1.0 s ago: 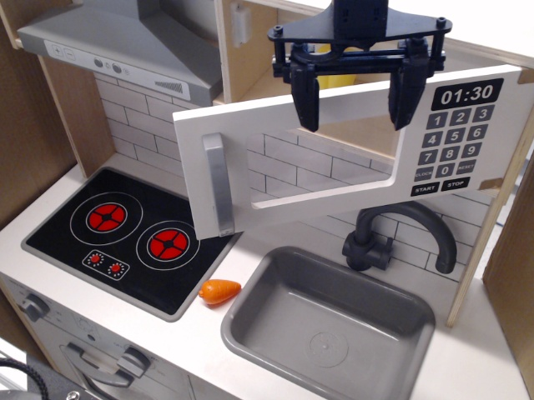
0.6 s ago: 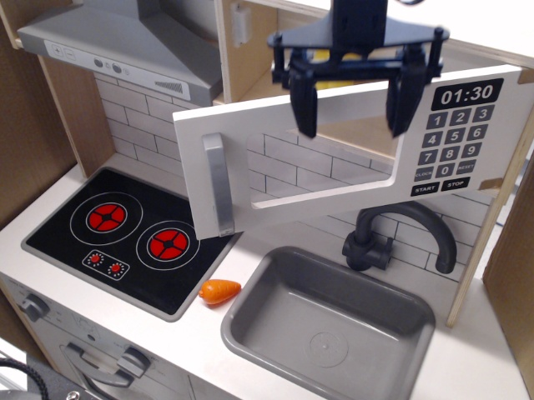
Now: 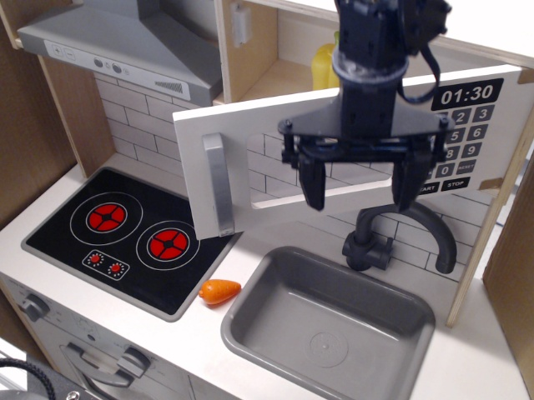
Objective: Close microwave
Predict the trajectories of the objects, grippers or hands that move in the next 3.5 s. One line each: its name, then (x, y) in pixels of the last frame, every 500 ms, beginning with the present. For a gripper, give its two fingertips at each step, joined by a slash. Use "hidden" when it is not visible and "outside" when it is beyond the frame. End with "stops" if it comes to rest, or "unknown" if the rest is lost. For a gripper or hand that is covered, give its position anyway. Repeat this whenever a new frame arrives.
white microwave door: (357, 150) (357, 150) (355, 144) (355, 119) (359, 100) (364, 90) (365, 88) (366, 87)
black robot gripper: (317, 209)/(402, 209) (321, 236)/(398, 236) (314, 217)/(387, 223) (295, 157)/(363, 163) (294, 135)/(357, 141) (296, 126)/(359, 131) (284, 140)/(349, 143) (274, 151)/(340, 153)

